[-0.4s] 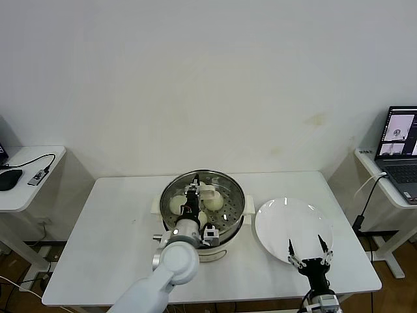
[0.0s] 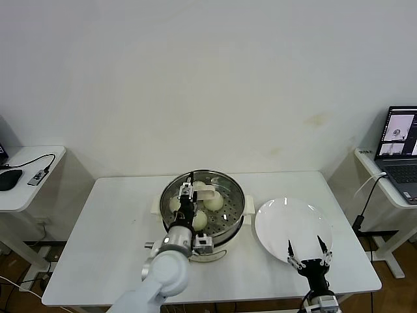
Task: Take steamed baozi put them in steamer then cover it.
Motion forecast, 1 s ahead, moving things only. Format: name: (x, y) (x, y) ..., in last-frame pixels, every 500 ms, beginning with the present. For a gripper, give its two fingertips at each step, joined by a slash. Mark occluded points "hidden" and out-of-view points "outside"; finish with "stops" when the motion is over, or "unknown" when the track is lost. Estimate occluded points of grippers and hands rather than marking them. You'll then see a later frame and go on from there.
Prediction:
robot's left gripper: (193, 161)/(197, 176) (177, 175)/(195, 196) (129, 212)/(160, 219)
robot's right gripper: (319, 228)/(291, 231) (316, 229)/(288, 233) (308, 234)/(280, 240)

